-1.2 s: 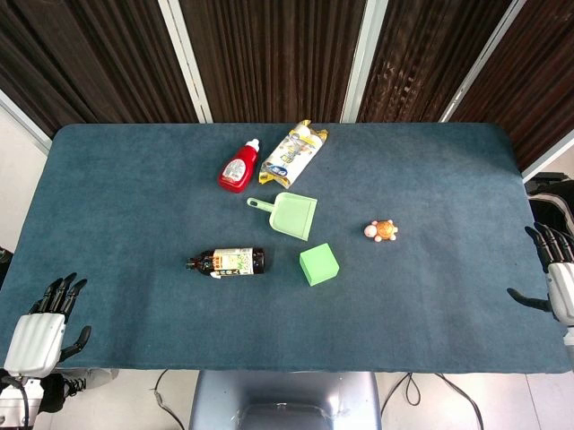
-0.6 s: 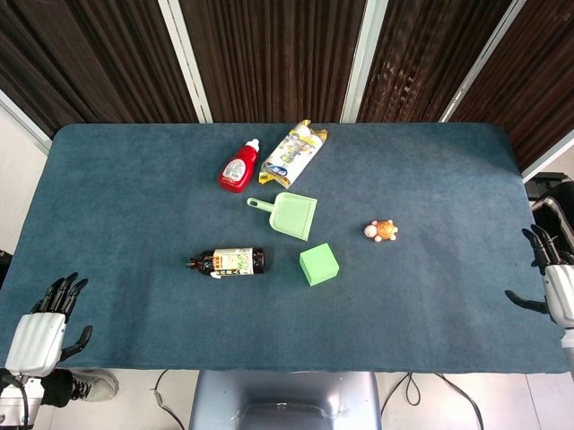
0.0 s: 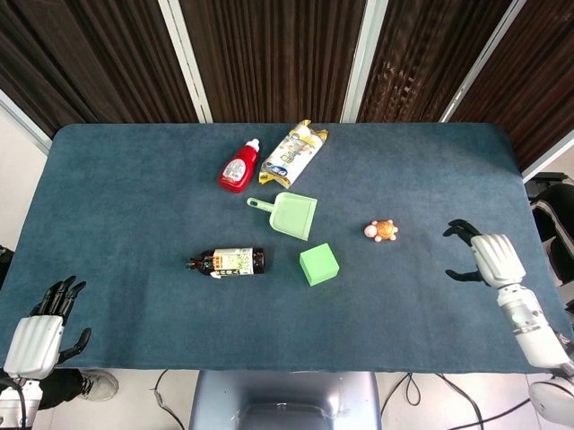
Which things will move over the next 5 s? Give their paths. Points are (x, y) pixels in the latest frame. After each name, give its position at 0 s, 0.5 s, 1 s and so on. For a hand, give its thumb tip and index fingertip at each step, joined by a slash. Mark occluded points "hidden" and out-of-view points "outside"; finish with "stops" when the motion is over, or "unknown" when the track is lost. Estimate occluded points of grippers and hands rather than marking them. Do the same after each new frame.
pink and orange toy turtle: (381, 231) (381, 231) (381, 231) (380, 233) (381, 233) (384, 235) (387, 238) (390, 239) (392, 240) (394, 243) (395, 247)
left robot hand: (89, 329)/(85, 283) (83, 331)/(78, 285) (81, 333)/(75, 286) (79, 334)/(73, 288) (78, 335)/(72, 289) stops
right robot hand: (446, 271)/(444, 235) (410, 253)/(409, 227) (395, 247)/(395, 224) (387, 245)/(389, 228) (389, 238)/(390, 231) (389, 244)/(391, 224) (384, 252)/(383, 218) (382, 248)/(382, 231) (383, 247)/(384, 234) (386, 252)/(384, 236) (393, 259)/(390, 224)

